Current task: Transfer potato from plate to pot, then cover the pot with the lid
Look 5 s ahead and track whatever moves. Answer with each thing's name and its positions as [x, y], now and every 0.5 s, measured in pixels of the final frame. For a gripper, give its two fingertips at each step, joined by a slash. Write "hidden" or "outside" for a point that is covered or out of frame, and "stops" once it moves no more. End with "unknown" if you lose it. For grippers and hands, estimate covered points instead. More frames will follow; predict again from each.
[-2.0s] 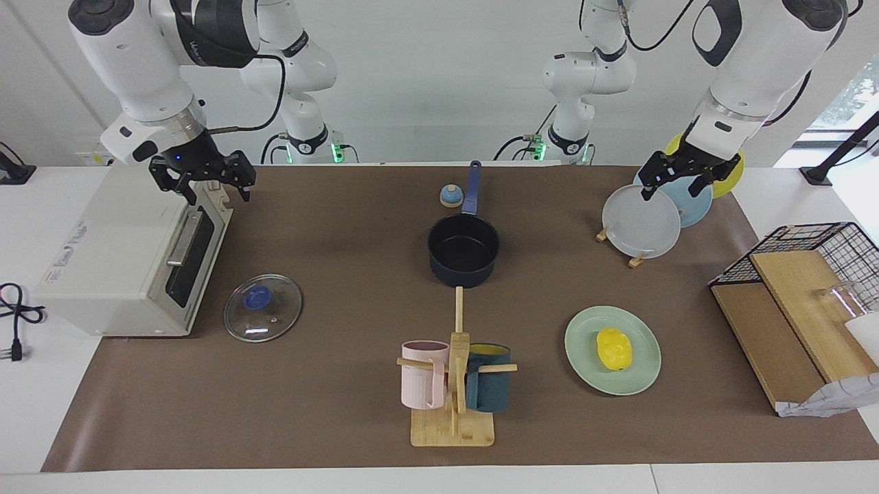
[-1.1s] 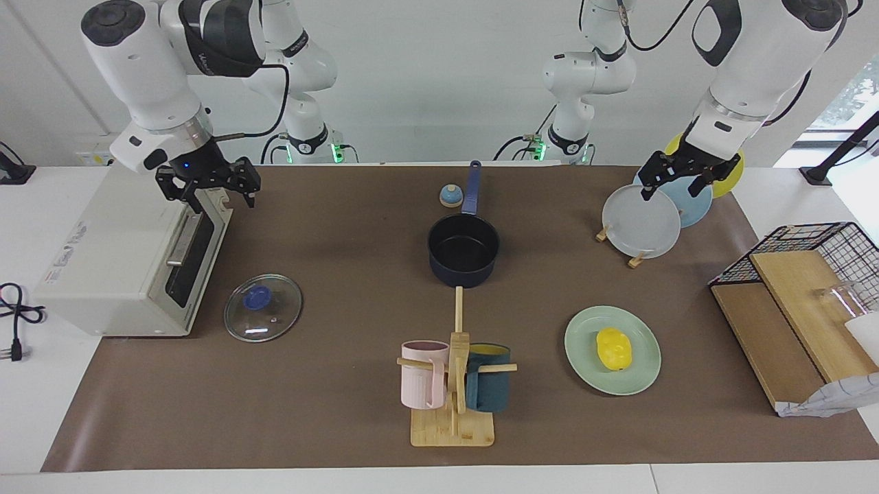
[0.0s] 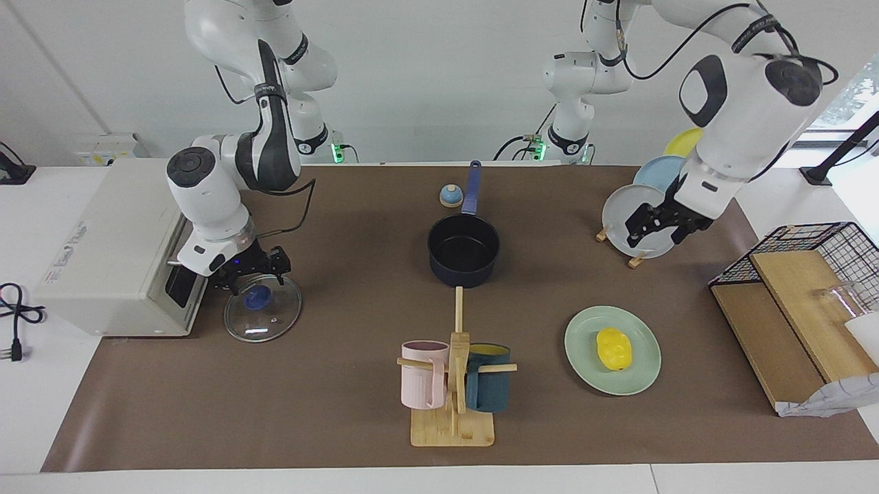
yellow potato: [614, 349] [614, 349] [614, 349] [614, 350] [616, 351] [605, 329] [549, 264] [478, 240] [461, 242] stops
glass lid with blue knob: [262, 307] [262, 307] [262, 307] [262, 306] [261, 290] [267, 257] stops
robot's left gripper: [633, 249]/[674, 245] [610, 331]/[646, 322] [602, 350]/[639, 339] [608, 358]/[644, 348] [604, 360]/[633, 352] [600, 349]/[626, 341] [514, 259]/[540, 250] [449, 243]/[474, 240] [446, 250]/[469, 247] [445, 253]/[468, 251] [449, 250]/[484, 248]
robot's right gripper: [238, 293]/[280, 284] [238, 303]/[278, 294] [241, 303]/[276, 294] [245, 302]/[272, 296] [239, 286]/[269, 278] [252, 247]/[284, 239] stops

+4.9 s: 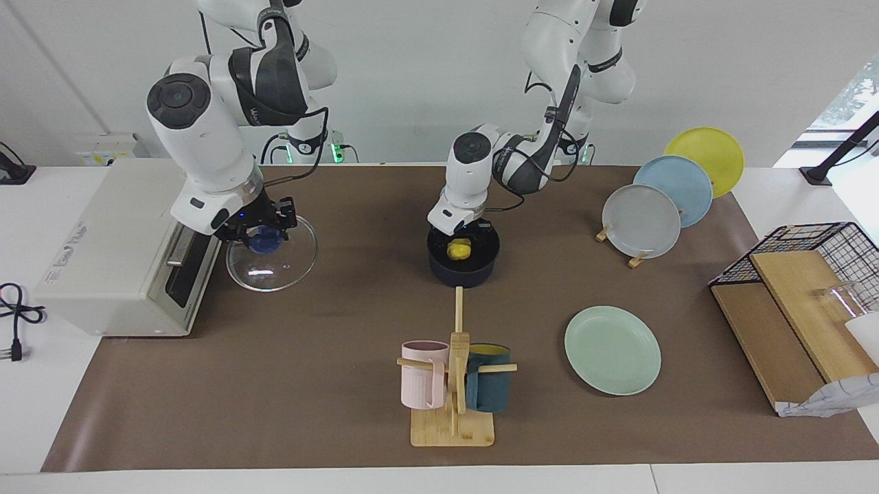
glass lid with blue knob: [271, 252] [272, 252] [345, 242] [441, 239] [466, 243] stops
robot's left gripper: [444, 252]/[478, 250] [506, 229]/[546, 224] [654, 217]/[697, 213] [667, 205]/[711, 202] [670, 185]/[716, 182] stops
robot's right gripper: [252, 245]/[284, 238] [258, 245]/[290, 237] [358, 230]/[389, 224] [439, 226]/[467, 219] [455, 240]/[480, 233] [451, 239]/[476, 233] [448, 237]/[473, 231] [453, 235]/[477, 229] [452, 238]/[476, 231] [452, 238]/[476, 231] [440, 238]/[477, 230]

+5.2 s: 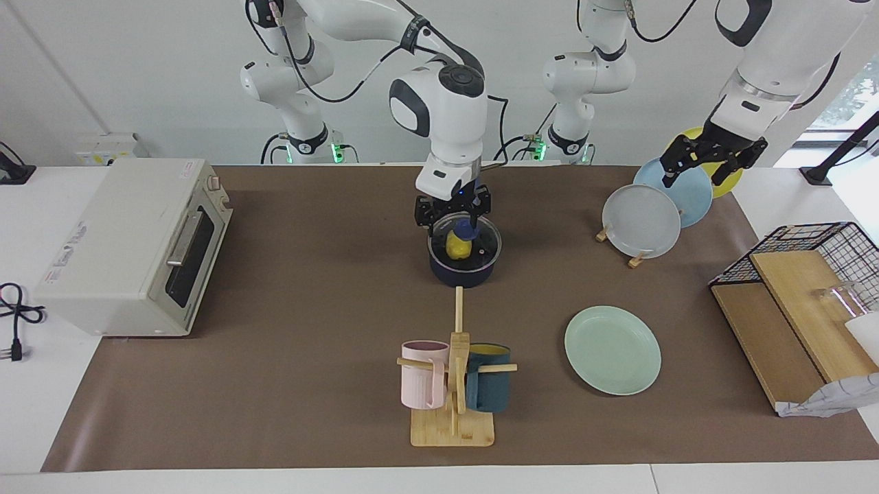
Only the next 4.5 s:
robot's right gripper: [433, 236]/[472, 229] [345, 215]/[392, 212] [254, 185]/[304, 188] [219, 192]/[269, 194] [194, 191]/[243, 194] [193, 191]/[243, 194] [185, 189]/[233, 192] stops

